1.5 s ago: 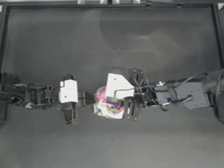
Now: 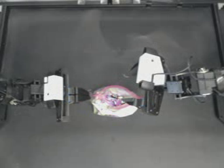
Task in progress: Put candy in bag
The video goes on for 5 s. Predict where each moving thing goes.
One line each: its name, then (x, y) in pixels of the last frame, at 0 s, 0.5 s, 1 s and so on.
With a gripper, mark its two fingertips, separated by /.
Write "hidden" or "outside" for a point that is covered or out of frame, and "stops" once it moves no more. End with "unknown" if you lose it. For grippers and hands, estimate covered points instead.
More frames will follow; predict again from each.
left gripper: (95, 94)/(95, 96) (92, 93)/(92, 98) (90, 92)/(90, 100) (88, 90)/(88, 103) (86, 84)/(87, 107) (76, 79)/(76, 103) (64, 77)/(64, 100) (57, 76)/(57, 99) (51, 75)/(50, 99) (46, 74)/(45, 97) (40, 73)/(40, 96)
right gripper: (124, 75)/(119, 99) (124, 76)/(120, 100) (125, 77)/(121, 101) (125, 78)/(121, 102) (126, 78)/(123, 102) (132, 77)/(131, 102) (142, 76)/(141, 101) (151, 73)/(150, 99) (155, 72)/(155, 98) (160, 70)/(161, 96) (166, 67)/(166, 94)

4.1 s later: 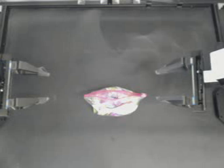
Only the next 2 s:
left gripper: (50, 75)/(49, 99) (45, 74)/(44, 97) (40, 72)/(39, 96) (37, 72)/(36, 96) (33, 71)/(33, 95)
right gripper: (155, 72)/(156, 98) (161, 69)/(162, 96) (166, 67)/(167, 93) (170, 66)/(171, 93) (174, 66)/(175, 92)

